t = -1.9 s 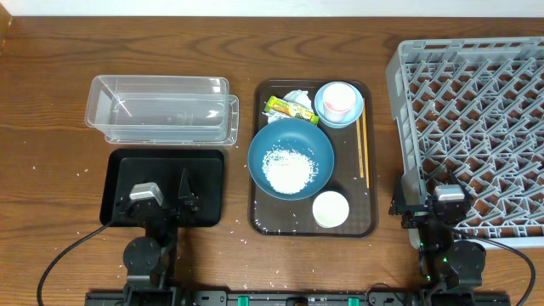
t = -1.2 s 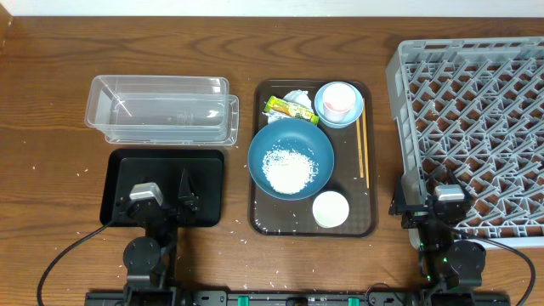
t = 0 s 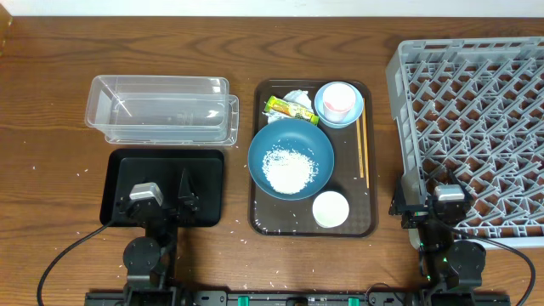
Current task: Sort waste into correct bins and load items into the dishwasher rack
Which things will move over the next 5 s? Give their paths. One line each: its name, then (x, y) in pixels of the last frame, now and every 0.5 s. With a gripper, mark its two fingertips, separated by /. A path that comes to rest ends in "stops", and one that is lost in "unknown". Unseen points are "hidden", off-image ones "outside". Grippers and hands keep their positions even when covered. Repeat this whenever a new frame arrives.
robot's right gripper: (398, 175)/(446, 171) (398, 175)/(446, 171) (398, 175)/(446, 171) (398, 175)/(446, 171) (398, 175)/(446, 171) (398, 175)/(446, 171) (366, 197)/(393, 171) (393, 176)/(413, 159) (371, 96)/(406, 88) (310, 89)/(353, 72) (303, 101)/(340, 85)

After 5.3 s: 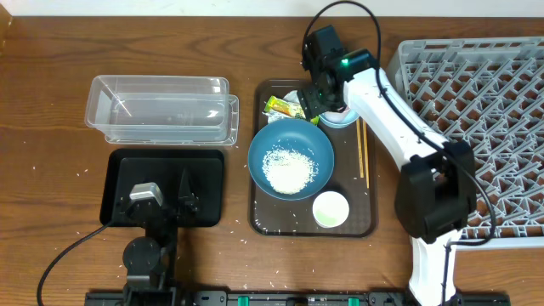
pink cup: (338, 100) (338, 100) (338, 100) (339, 100) (383, 77) (446, 71) (459, 104) (439, 120) (445, 128) (451, 138) (460, 150)
robot's right gripper: (309, 108)/(336, 97) (319, 104)/(327, 101) (319, 104)/(327, 101) (324, 103)/(324, 103) (370, 56)/(370, 56) (471, 61)/(471, 61) (476, 94)/(476, 94) (457, 109)/(457, 109) (467, 121)/(467, 121) (481, 132)/(481, 134) (497, 129)/(498, 139)

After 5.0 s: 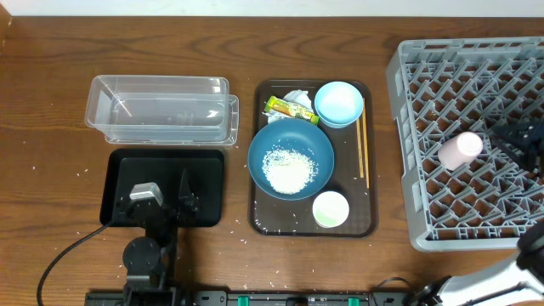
white cup: (331, 209) (331, 209) (331, 209) (331, 209) (337, 200) (344, 188) (413, 133) (498, 94) (499, 108) (504, 120) (505, 119)
robot's right gripper: (497, 129)/(498, 139) (415, 132)/(440, 133) (321, 188)/(338, 181) (302, 212)/(319, 205) (313, 216)/(319, 213) (328, 201)/(328, 201) (421, 105)/(421, 105) (496, 90)/(496, 90) (519, 105)/(519, 105) (516, 119)/(516, 119) (523, 124)/(523, 124)

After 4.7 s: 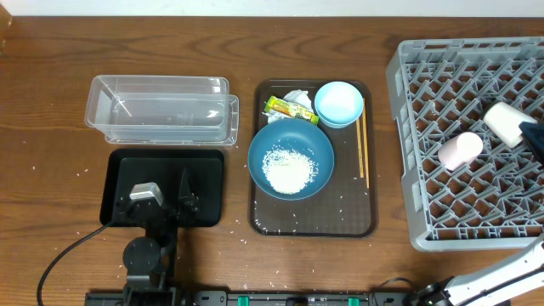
white cup: (509, 124) (502, 116) (490, 109) (501, 118) (505, 134) (508, 150) hidden (507, 150) stops
robot's right gripper: (524, 124)/(524, 126) (517, 117)/(517, 117) (507, 114)/(507, 114) (513, 125)/(513, 126) (532, 143)/(530, 147) outside (439, 101)/(462, 110) (329, 126)/(369, 120) (314, 129)/(345, 127) (318, 130)/(362, 131) (453, 101)/(505, 123)

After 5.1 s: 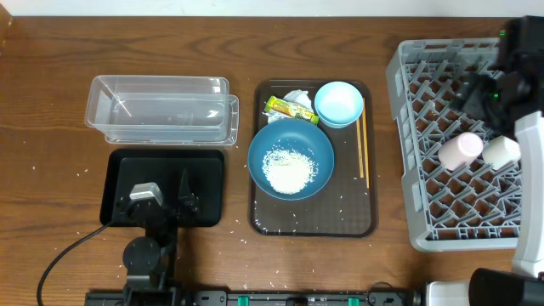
robot's left gripper: (148, 177)/(187, 171) (174, 175)/(206, 174) (213, 175)/(227, 187) (214, 174)/(244, 170) (267, 173)/(305, 186) (286, 186)/(323, 199) (296, 171)/(330, 188) (307, 161)/(342, 175) (316, 159)/(343, 169) (315, 161)/(339, 168) (315, 169)/(336, 175)
robot's right gripper: (468, 103)/(519, 128) (479, 105)/(530, 132) stops

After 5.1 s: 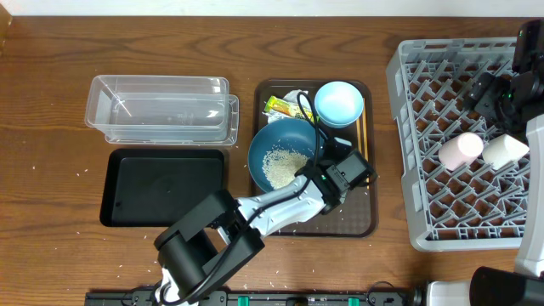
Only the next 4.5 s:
large dark blue bowl: (291, 159) (291, 159) (290, 159) (283, 160) (269, 163) (251, 166) (224, 172) (212, 170) (206, 169) (198, 168)
pile of white rice: (288, 171) (288, 171) (287, 171) (278, 171) (260, 173) (246, 174) hidden (202, 190) (194, 188) (183, 190)
robot's left gripper: (315, 172)/(335, 178) (318, 171)/(337, 177) (323, 171)/(332, 174) (328, 172)/(330, 173) (328, 170)/(329, 170) (293, 163)/(294, 163) (257, 158)/(258, 158) (245, 151)/(246, 150) (228, 145)/(229, 145) (205, 148)/(205, 147)

